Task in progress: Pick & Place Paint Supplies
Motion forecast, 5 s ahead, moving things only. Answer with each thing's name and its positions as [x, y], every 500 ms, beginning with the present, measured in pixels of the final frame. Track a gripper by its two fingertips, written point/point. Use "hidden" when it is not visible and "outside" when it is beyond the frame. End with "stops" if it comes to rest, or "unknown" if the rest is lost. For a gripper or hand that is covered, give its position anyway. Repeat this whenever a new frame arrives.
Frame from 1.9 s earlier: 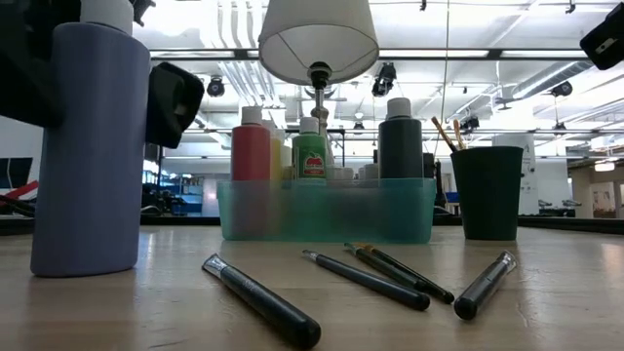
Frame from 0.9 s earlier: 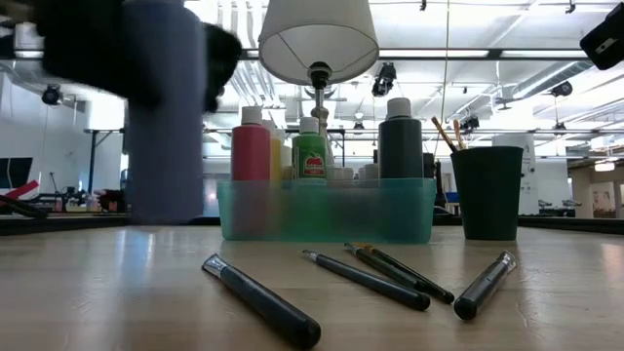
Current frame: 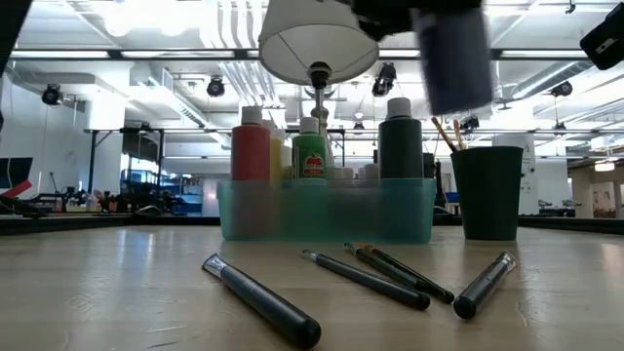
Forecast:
purple paint bottle: [449, 21] [486, 62] [488, 106] [490, 144] [500, 154] stops
robot's left gripper: outside [506, 34]/[523, 15] [504, 100]/[523, 88] [507, 133]/[527, 125] [512, 111]/[547, 93] [450, 30]/outside outside [244, 42]/[220, 18] [245, 131]/[220, 146] [239, 164]/[218, 187] [235, 174]/[214, 193]

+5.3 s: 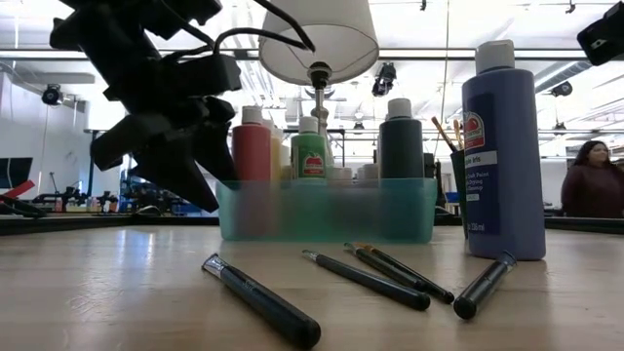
robot's left gripper: [234, 175]/[211, 192] [237, 171]/[211, 183] [261, 105]/[248, 108] outside outside outside [156, 26]/outside [154, 67]/[120, 43] [153, 77]/[118, 56] stops
robot's right gripper: [593, 32]/[593, 33] [593, 32]/[593, 32] [585, 31]/[585, 31] outside outside outside outside outside outside outside outside/[490, 24]

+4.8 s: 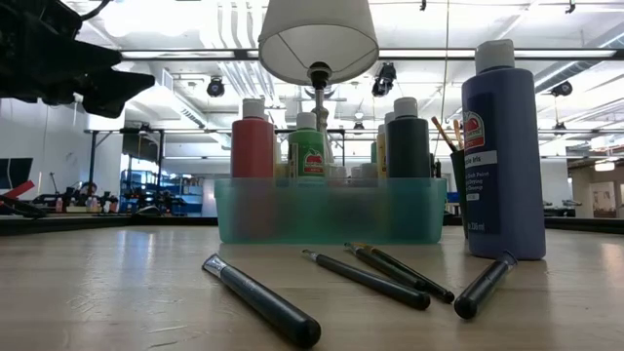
purple paint bottle: [501, 154] [501, 154] [501, 154] [501, 154] [501, 154] [499, 154] [496, 153] [488, 150] [467, 126] [427, 97] [372, 95]
robot's right gripper: outside [490, 31]/[492, 54] [496, 70]/[496, 88] [495, 76]/[495, 86] [497, 69]/[497, 88] [488, 79]/[490, 89] [484, 75]/[488, 93] [482, 81]/[485, 91] [465, 43]/[465, 58] [423, 18]/[424, 33] [378, 31]/[378, 43]

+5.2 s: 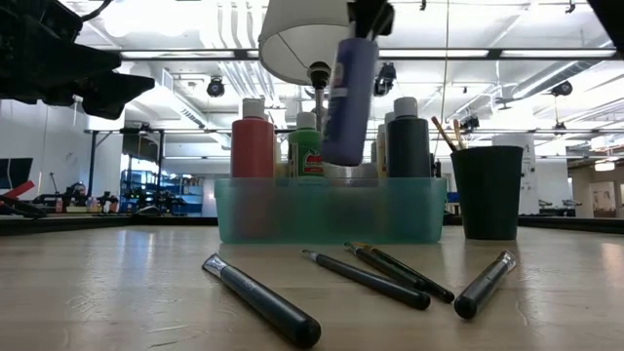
purple paint bottle: [350, 94] [349, 126] [358, 154] [354, 170] [350, 173] stops
robot's right gripper: [362, 40]/[362, 50] [353, 69]/[353, 76] [357, 102]/[357, 106] [354, 126]/[354, 129] [352, 131]/[352, 134] [354, 133]/[354, 135] [354, 134]/[354, 136] [353, 121]/[354, 126] [344, 84]/[345, 92] outside outside

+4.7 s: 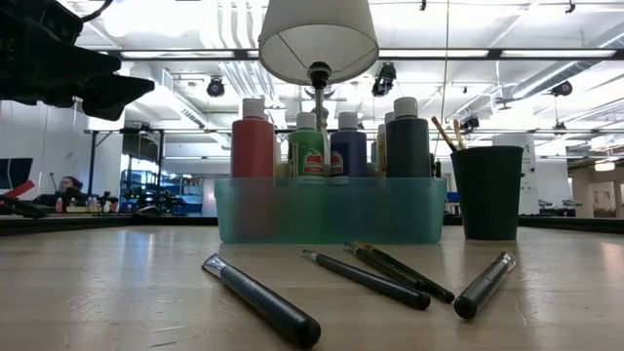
robot's left gripper: [152, 84]/[117, 65] [152, 85]/[117, 66] [152, 84]/[117, 66] [152, 84]/[117, 66] [152, 84]/[117, 66] [152, 84]/[117, 66] [151, 86]/[115, 67] [149, 95]/[113, 79] stops

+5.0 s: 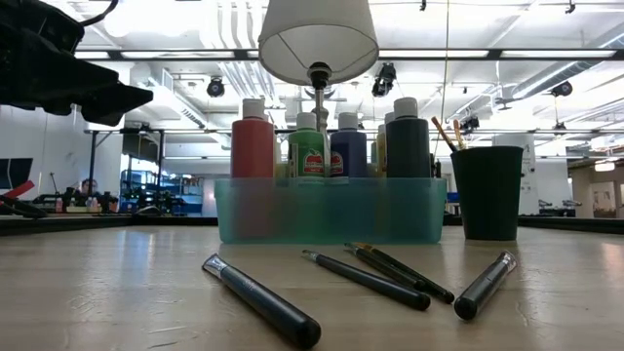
robot's left gripper: [149, 95]/[113, 80] [149, 95]/[113, 80] [149, 95]/[113, 80] [149, 95]/[113, 80] [155, 85]/[125, 67] outside outside outside outside outside outside

